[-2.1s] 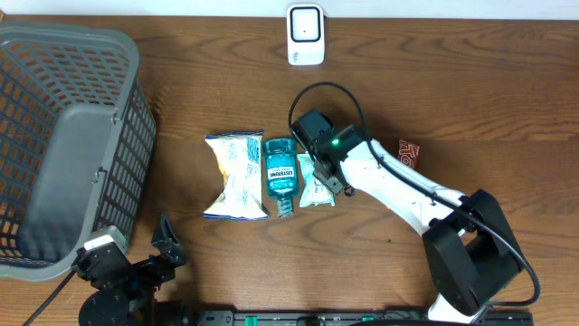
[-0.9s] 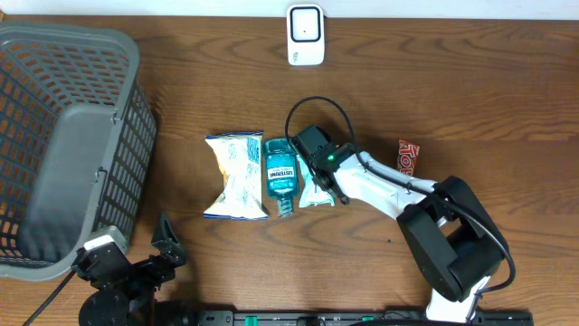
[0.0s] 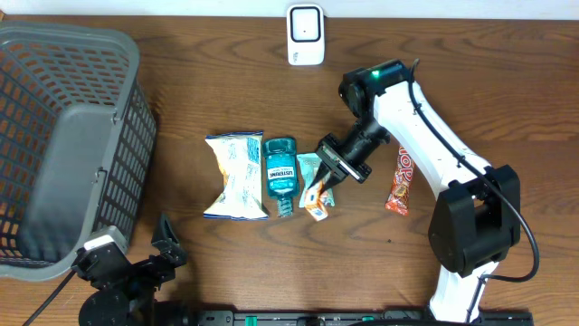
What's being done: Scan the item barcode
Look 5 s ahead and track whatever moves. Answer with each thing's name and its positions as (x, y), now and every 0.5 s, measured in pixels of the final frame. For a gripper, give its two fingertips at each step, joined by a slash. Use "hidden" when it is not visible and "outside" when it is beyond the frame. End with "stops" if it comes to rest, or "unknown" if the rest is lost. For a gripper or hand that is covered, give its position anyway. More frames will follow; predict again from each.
small orange and white packet: (315, 201) (305, 199) (306, 199) (305, 165) (304, 132) (303, 81) (305, 30) (308, 24) (310, 24) (310, 20) hidden
robot's right gripper: (312, 193)/(312, 193) (304, 190)/(304, 190) (305, 190)/(305, 190) (310, 184)/(310, 184) (304, 141)/(304, 141) (307, 75)/(307, 75) (293, 33)/(293, 33) (305, 27)/(305, 27) (305, 30)/(305, 30) (305, 29)/(305, 29) (457, 26)/(457, 27)

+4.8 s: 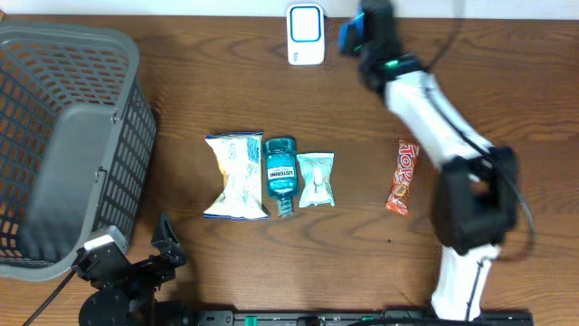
small orange and white packet: hidden (573, 85) hidden (577, 172) hidden (577, 172) stops
robot's right gripper: (354, 26)/(354, 26) (563, 84)/(563, 84) outside outside (478, 38)/(507, 71) (336, 88)/(374, 99) (295, 155)/(341, 146) (275, 178)/(317, 162) (292, 160)/(330, 147) (300, 169)/(341, 156) (303, 177)/(338, 164)

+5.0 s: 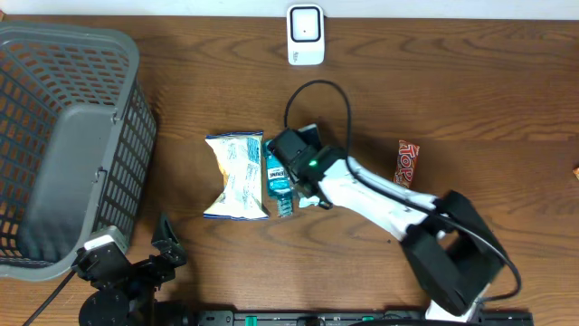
pale teal wipes packet: (316, 179) (315, 181) hidden (314, 176) (313, 198) (313, 198) (311, 198) (349, 192) (356, 190) (351, 185) (345, 176)
robot's right gripper: (303, 177)/(338, 164) (303, 183)/(330, 169) (320, 193)/(333, 186) (309, 183)/(315, 180) (309, 181)/(314, 178) (306, 192)/(313, 190) (300, 209)/(305, 207) (345, 198)/(347, 198) (359, 182)/(359, 182) (367, 190)/(373, 189) (356, 167)/(364, 165)

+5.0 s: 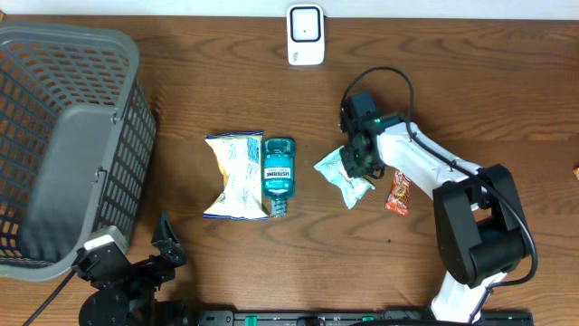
pale teal wipes packet: (345, 176) (344, 178) (345, 181) (347, 185) (348, 180) (352, 174) (352, 176) (329, 181) (313, 186) (309, 192) (305, 198)
robot's right gripper: (356, 167)/(364, 165) (334, 158)/(336, 157) (344, 190)/(344, 190) (331, 163)/(348, 156) (337, 203)/(361, 185) (344, 189)/(366, 172) (361, 184)/(363, 183) (323, 191)/(323, 191) (314, 204)/(314, 204) (314, 210)/(314, 210) (314, 210)/(314, 210)

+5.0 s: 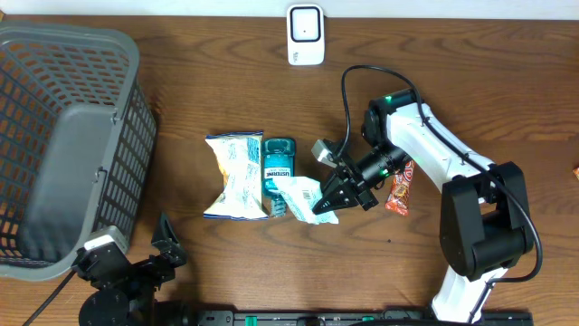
pale teal wipes packet: (305, 198) (305, 186) (304, 173) (304, 142) (318, 90) hidden (326, 30) (320, 21) (317, 20) hidden hidden
robot's right gripper: (314, 210)/(314, 210) (313, 209)/(313, 209) (315, 195)/(315, 195) (312, 150)/(312, 150) (330, 102)/(330, 102) (338, 72)/(338, 72) (333, 33)/(333, 33) (329, 23)/(329, 23) (328, 32)/(328, 32) (378, 53)/(378, 53) (542, 94)/(542, 94)

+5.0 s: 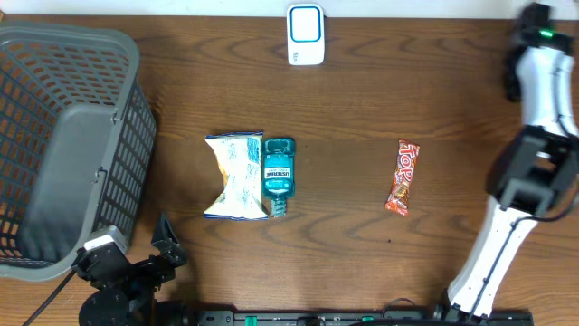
red TOP candy bar: (403, 177) (403, 177) (403, 177) (403, 177) (403, 177) (403, 177) (403, 177) (403, 177) (394, 177) (373, 181) (363, 184)
robot's right gripper: (542, 94)/(542, 94) (566, 121)/outside (574, 31)/outside (466, 18)/(513, 45) (390, 74)/(439, 93) (353, 128)/(404, 132) (357, 158)/(401, 165) (369, 156)/(410, 164) (374, 169)/(407, 175) (349, 174)/(373, 172) (342, 168)/(365, 165)

